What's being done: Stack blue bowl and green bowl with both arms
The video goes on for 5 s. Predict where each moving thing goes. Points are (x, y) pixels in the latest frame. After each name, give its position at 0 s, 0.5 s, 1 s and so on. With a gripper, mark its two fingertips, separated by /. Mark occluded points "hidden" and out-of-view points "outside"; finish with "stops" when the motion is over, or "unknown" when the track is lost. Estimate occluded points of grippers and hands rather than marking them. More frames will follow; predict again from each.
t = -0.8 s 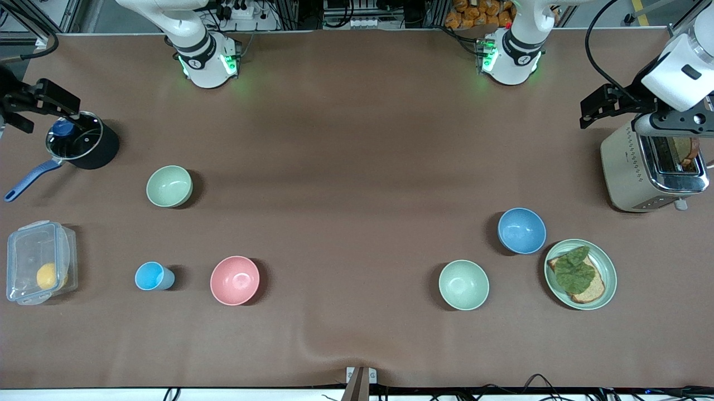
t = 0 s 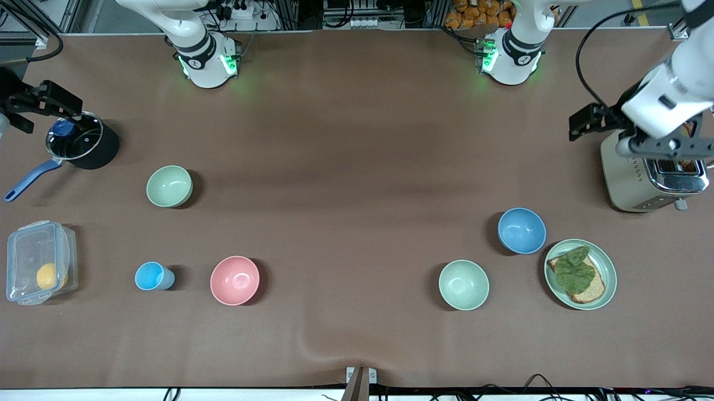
green bowl: (170, 186) (170, 186) (170, 186) (170, 186) (170, 186) (170, 186) (172, 186) (173, 186) (179, 187) (213, 189) (272, 182)
blue bowl: (521, 231) (521, 231) (521, 231) (521, 231) (521, 231) (522, 231) (527, 231) (531, 231) (525, 222) (487, 205) (439, 184)
robot's left gripper: (572, 137)/(617, 140) (564, 177)/(604, 176) (552, 202)/(587, 200) (529, 221)/(558, 219) (527, 224)/(556, 222) (532, 225)/(541, 224) (540, 230)/(542, 229) (551, 233)/(552, 233) (547, 224)/(549, 224) (509, 203)/(510, 203) (459, 182)/(461, 182)
robot's right gripper: (35, 129)/(85, 125) (38, 146)/(84, 145) (58, 171)/(98, 171) (79, 182)/(113, 184) (110, 190)/(141, 187) (134, 189)/(160, 185) (140, 191)/(163, 187) (150, 194)/(159, 192) (158, 191)/(159, 191) (189, 193)/(191, 193) (257, 183)/(258, 183)

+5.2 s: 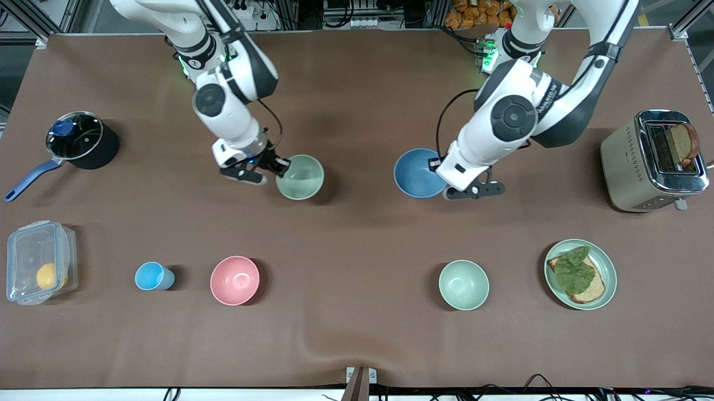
green bowl: (300, 177) (335, 168) (341, 173) stops
blue bowl: (421, 174) (414, 167) (395, 155) (386, 149) (366, 145) (349, 154) (341, 163) (341, 168) stops
robot's left gripper: (445, 173)/(446, 173) (437, 166)/(438, 166) (419, 155)/(421, 154) (409, 151)/(411, 150) (387, 146)/(388, 147) (369, 155)/(371, 155) (361, 165)/(362, 165) (352, 167)/(361, 166) (348, 179)/(378, 178) (406, 204)/(442, 197) (482, 202)/(523, 196)
robot's right gripper: (279, 176)/(281, 176) (317, 164)/(318, 165) (320, 166)/(329, 169) (311, 166)/(331, 181) (303, 176)/(310, 200) (311, 180)/(314, 207) (315, 175)/(320, 201) (315, 175)/(320, 201) (314, 175)/(319, 201) (291, 186)/(298, 211) (247, 187)/(257, 212)

